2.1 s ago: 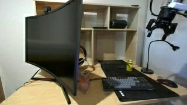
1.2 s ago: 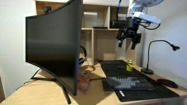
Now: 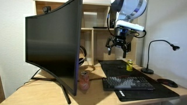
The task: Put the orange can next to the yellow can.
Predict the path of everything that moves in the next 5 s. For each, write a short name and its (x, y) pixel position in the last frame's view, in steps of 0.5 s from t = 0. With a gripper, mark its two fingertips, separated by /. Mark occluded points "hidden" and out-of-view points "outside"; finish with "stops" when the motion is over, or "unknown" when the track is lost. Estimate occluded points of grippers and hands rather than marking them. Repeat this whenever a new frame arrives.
gripper: (123, 58)/(110, 55) (111, 66)/(98, 61) (110, 66)/(97, 61) (102, 65)/(91, 58) (98, 68)/(88, 62) (95, 71)/(85, 65) (92, 71)/(83, 65) (93, 72)/(84, 65) (93, 75)/(85, 69) stops

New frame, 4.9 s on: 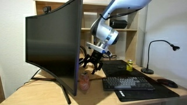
orange can: (84, 81) (84, 81) (84, 81) (84, 81) (84, 81) (84, 81) (84, 81) (83, 81) (82, 79) (88, 73) (98, 62)
gripper: (93, 74)/(84, 68) (92, 73)/(84, 67) (92, 71)/(84, 65) (90, 61)/(83, 54) (91, 72)/(84, 65) (90, 76)/(83, 69) (89, 80)/(83, 74) (87, 80)/(82, 74) (85, 79)/(81, 74) (91, 71)/(88, 66) (104, 58)/(100, 54)

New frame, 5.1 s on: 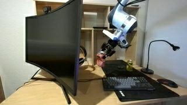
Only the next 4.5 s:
orange can: (101, 59) (107, 55) (112, 54) (115, 59) (116, 60) (121, 61) (122, 64) (122, 67) stops
gripper: (104, 58)/(100, 54) (110, 53)/(108, 50) (113, 52)/(112, 49) (116, 59)/(117, 56) (116, 59)/(118, 57) (122, 60)/(124, 58) (123, 62)/(125, 59) (121, 66)/(124, 64) (123, 66)/(126, 64) (124, 67)/(127, 64)

